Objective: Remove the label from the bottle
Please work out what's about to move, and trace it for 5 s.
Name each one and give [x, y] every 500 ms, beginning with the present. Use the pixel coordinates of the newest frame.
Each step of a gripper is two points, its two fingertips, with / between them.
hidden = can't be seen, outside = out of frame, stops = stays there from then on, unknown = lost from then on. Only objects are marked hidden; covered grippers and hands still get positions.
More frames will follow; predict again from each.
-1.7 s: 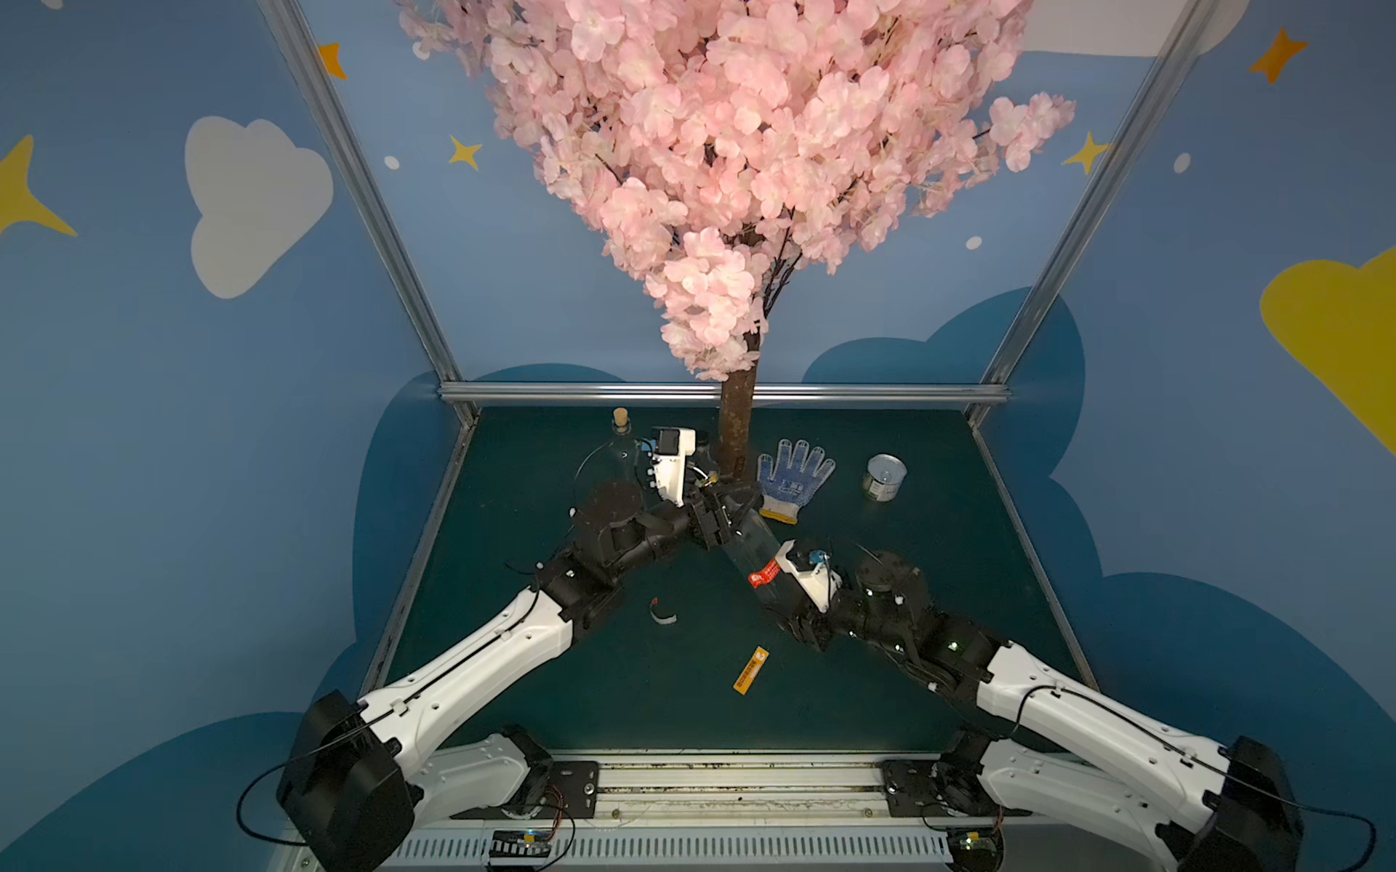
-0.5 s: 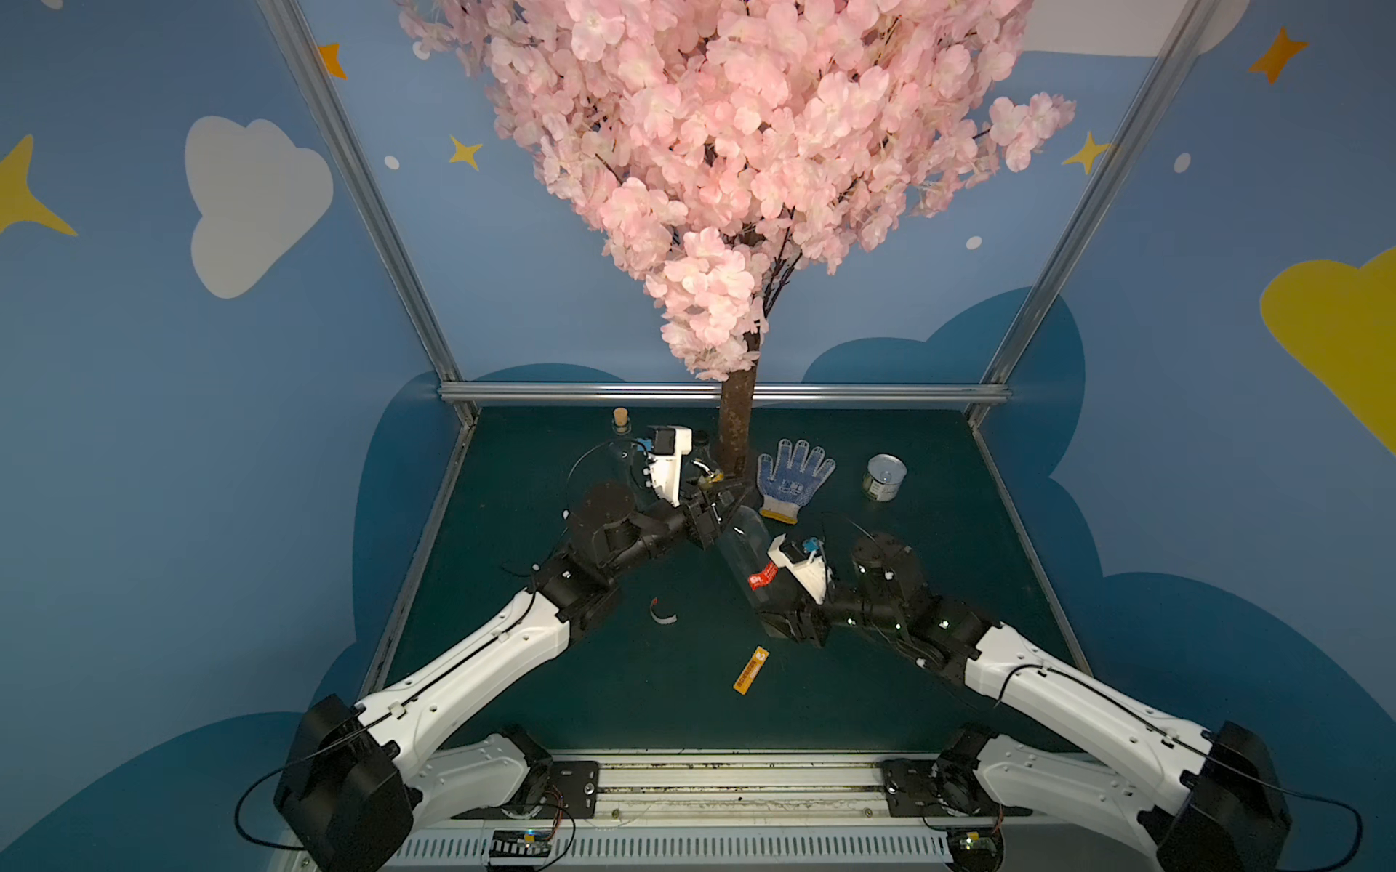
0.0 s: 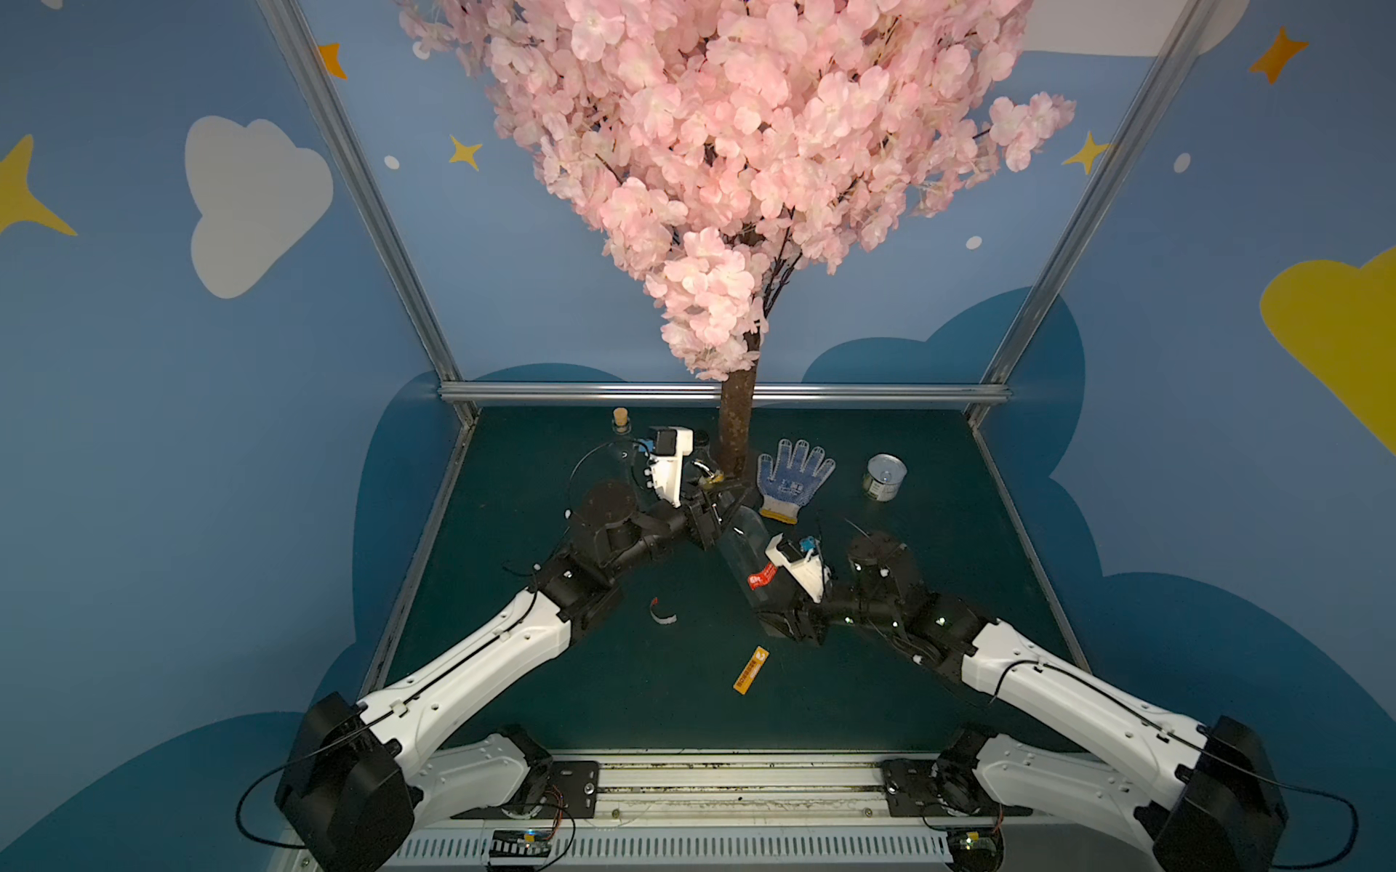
clear glass bottle: [755, 562] [745, 569] [735, 576] [732, 572] stops
left gripper: [729, 506]/[715, 493] [725, 517]/[711, 507] [722, 528]/[707, 521] stops
right gripper: [763, 623]/[796, 602] [777, 614]/[792, 590] [790, 604]/[787, 578] [767, 601]/[767, 579] [744, 597]/[746, 580] [741, 594]/[744, 578] stops

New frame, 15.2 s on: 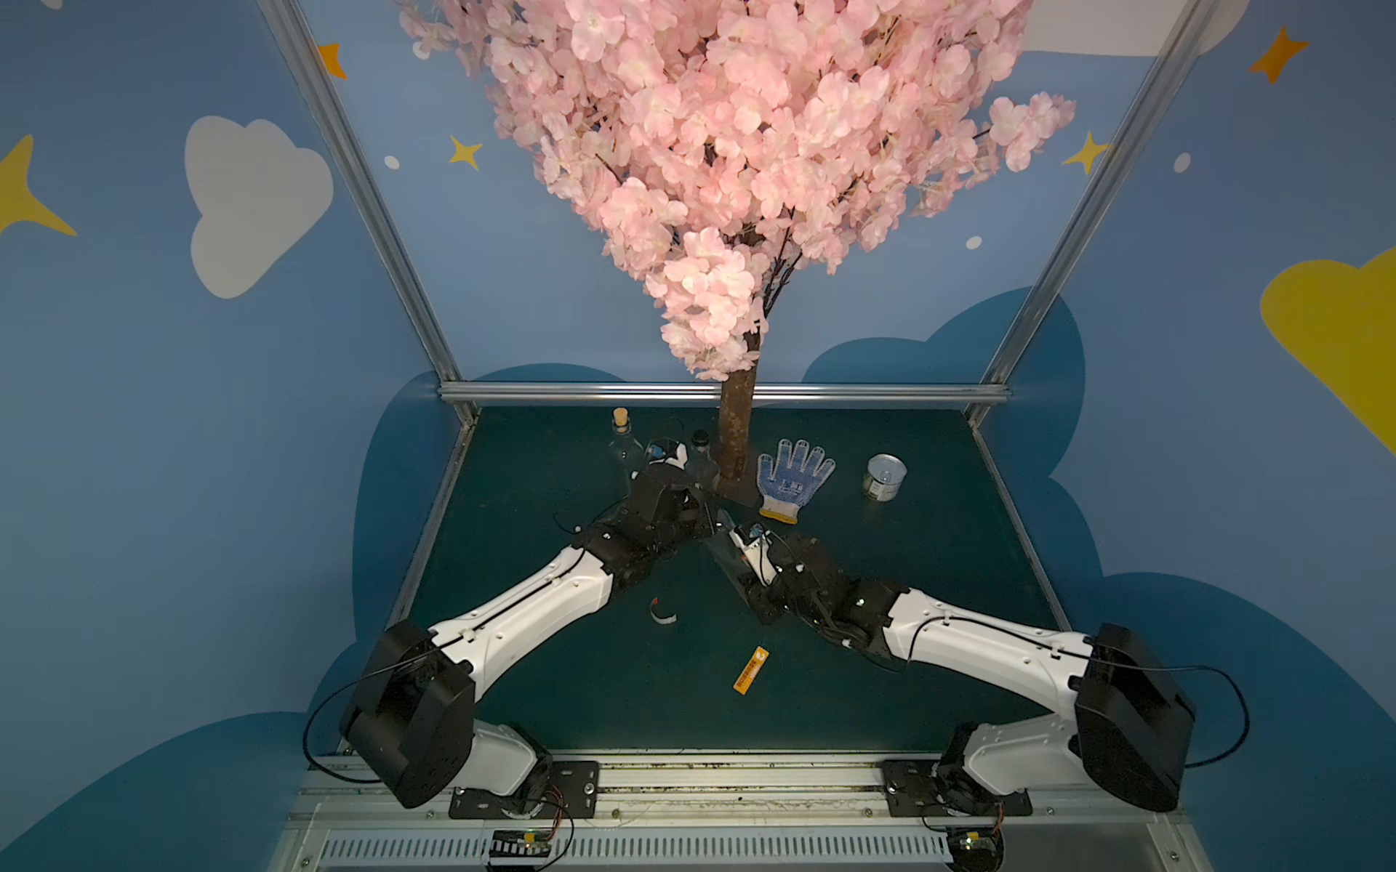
right gripper: [748, 586]/[755, 573] [746, 582]/[753, 569] [746, 578]/[753, 567] [746, 578]/[753, 567] [746, 578]/[753, 567] [747, 576]/[753, 567] [749, 574]/[754, 566] [751, 572]/[756, 563] [754, 568]/[758, 559] [763, 558]/[768, 551] [766, 554]/[770, 548]

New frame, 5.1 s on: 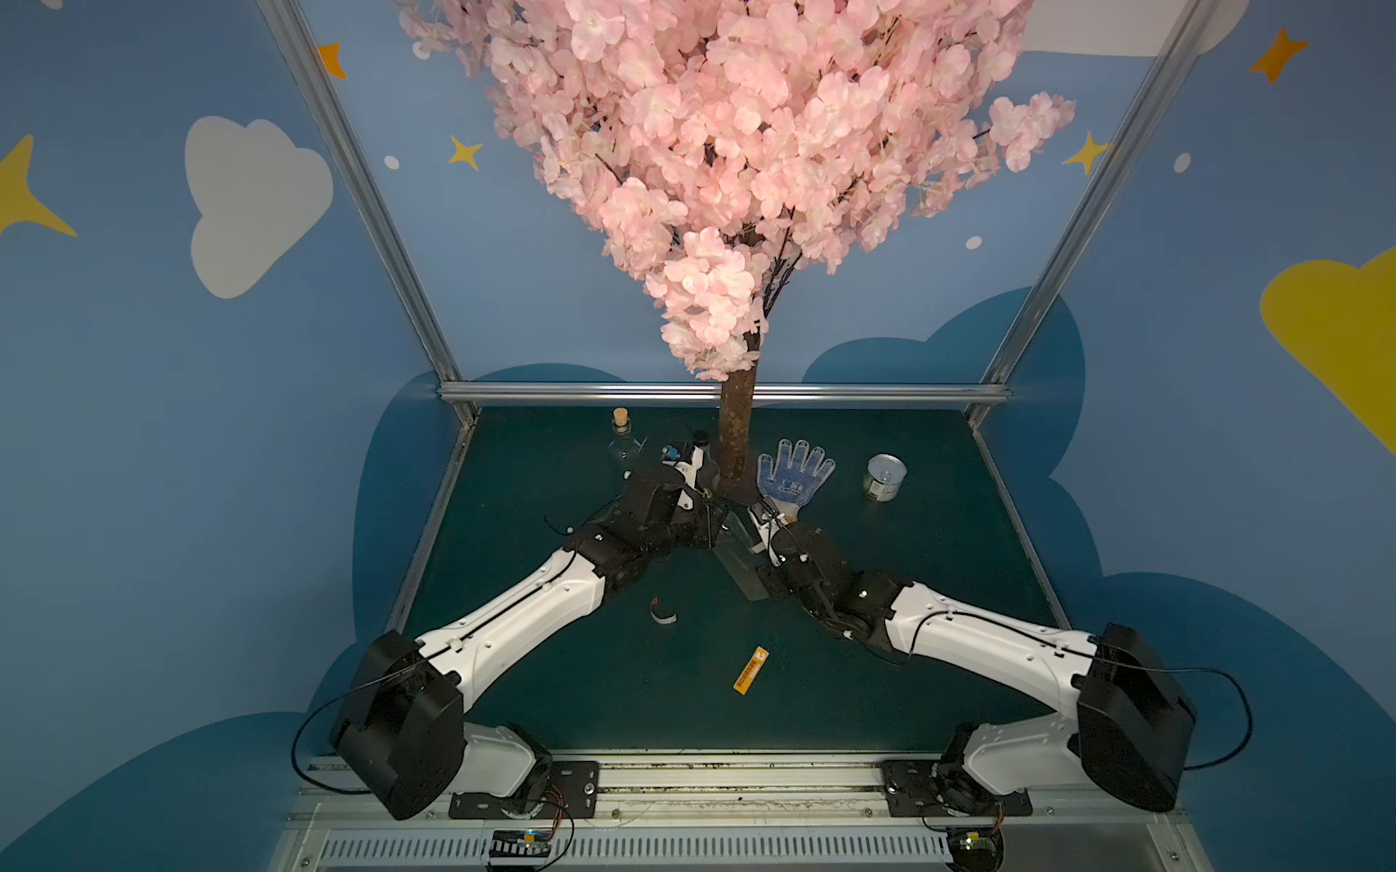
red and white label: [757, 547] [759, 546] [762, 543] [765, 541] [766, 540] [768, 539] [766, 537] [771, 514] [770, 504] [777, 523] [779, 557]
left gripper: [720, 528]/[711, 514] [718, 533]/[714, 519] [718, 537]/[716, 522] [719, 540]/[719, 524] [721, 542]/[721, 527] [722, 545]/[722, 529] [722, 547]/[722, 531] [724, 551]/[724, 535] [722, 550]/[724, 535] [722, 525]/[726, 510] [738, 503]/[747, 491]
right gripper: [766, 554]/[770, 547] [770, 551]/[775, 544] [773, 546]/[777, 540] [776, 540]/[780, 534] [777, 538]/[781, 531] [777, 537]/[781, 530] [773, 535]/[777, 528] [776, 525]/[780, 519] [775, 521]/[779, 515] [781, 538]/[786, 532] [785, 569]/[787, 562]

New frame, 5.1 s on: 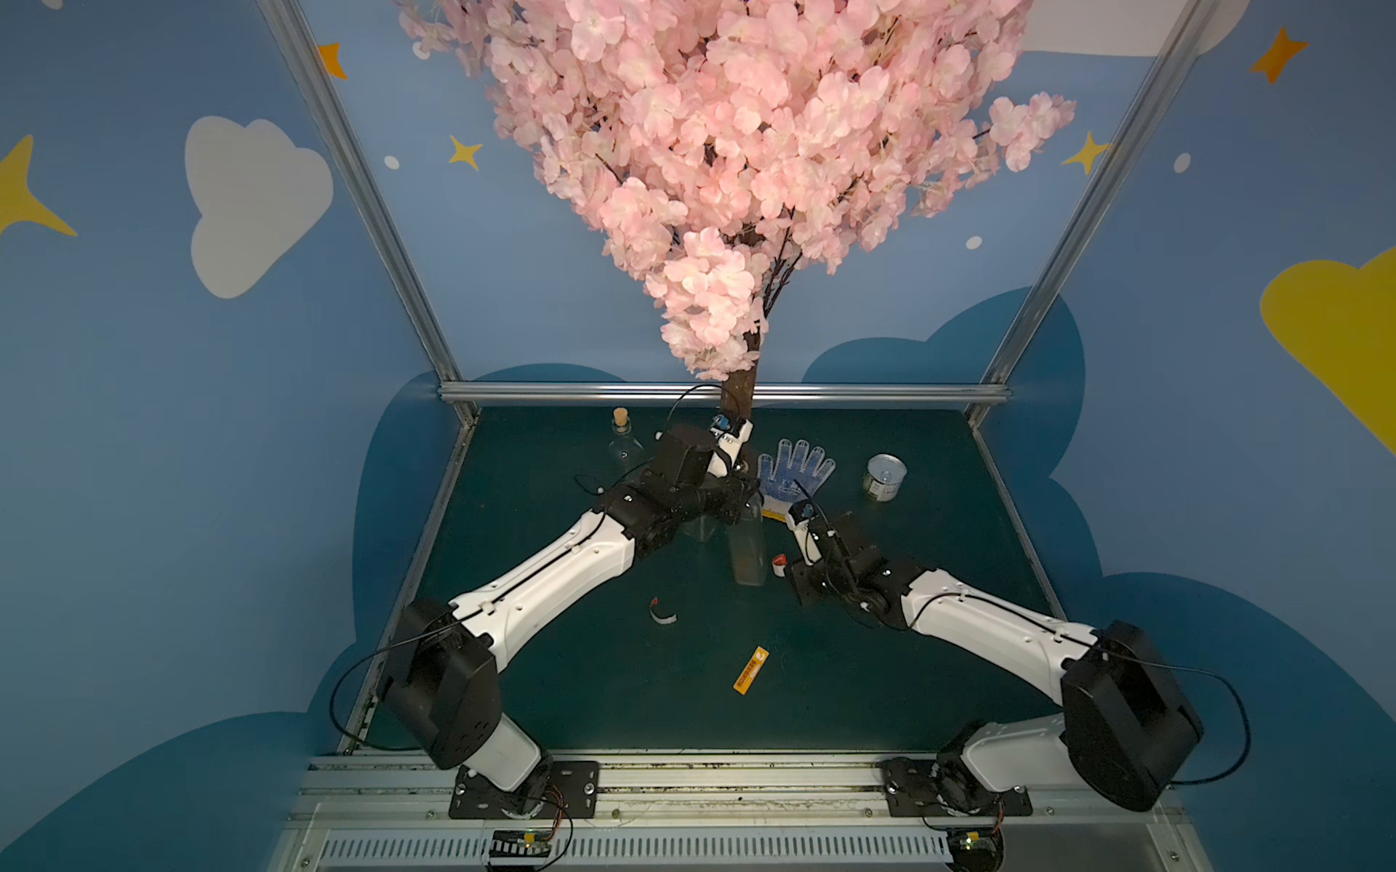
clear glass bottle: [746, 536] [755, 513] [750, 499] stops
red and white label: [779, 565] [784, 574] [787, 579] [786, 580] [785, 580] [784, 578] [777, 578] [769, 583] [759, 588] [752, 594] [750, 597]
left gripper: [742, 499]/[753, 488] [756, 479]/[771, 474] [752, 470]/[767, 467] [749, 469]/[767, 465] [748, 473]/[769, 460] [737, 472]/[750, 450] [709, 521]/[720, 493] [711, 570]/[716, 544] [727, 590]/[729, 566] [744, 593]/[745, 573] [755, 597]/[755, 584]
right gripper: [785, 576]/[787, 569] [791, 585]/[793, 578] [792, 588]/[794, 582] [792, 589]/[794, 582] [792, 589]/[794, 582] [789, 587]/[791, 580] [781, 586]/[783, 580] [774, 592]/[776, 585] [765, 596]/[767, 590] stops

